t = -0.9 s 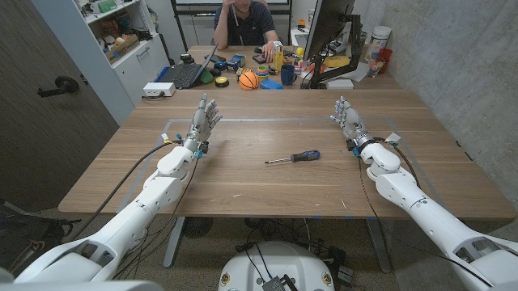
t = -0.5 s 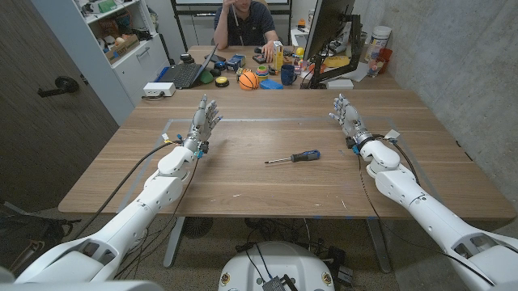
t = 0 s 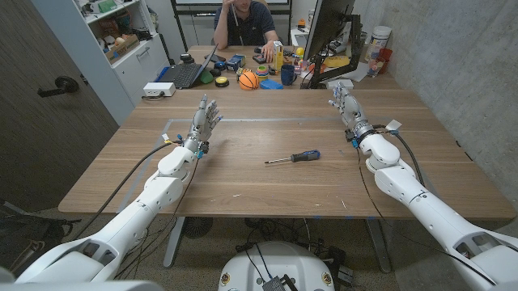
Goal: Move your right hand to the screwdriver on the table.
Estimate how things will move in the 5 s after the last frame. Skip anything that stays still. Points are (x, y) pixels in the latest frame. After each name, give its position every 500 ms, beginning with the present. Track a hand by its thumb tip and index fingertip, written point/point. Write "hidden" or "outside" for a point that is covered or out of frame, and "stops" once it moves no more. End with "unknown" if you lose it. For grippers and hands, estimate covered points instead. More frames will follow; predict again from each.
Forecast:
right robot hand: (339, 83)/(334, 87) (332, 76)/(332, 70) (320, 79)/(321, 71) (308, 83)/(311, 71) (296, 90)/(303, 73) (288, 104)/(297, 80) (285, 119)/(290, 91) (287, 131)/(289, 104) (291, 142)/(290, 115) (293, 150)/(290, 125) (292, 155)/(289, 133)

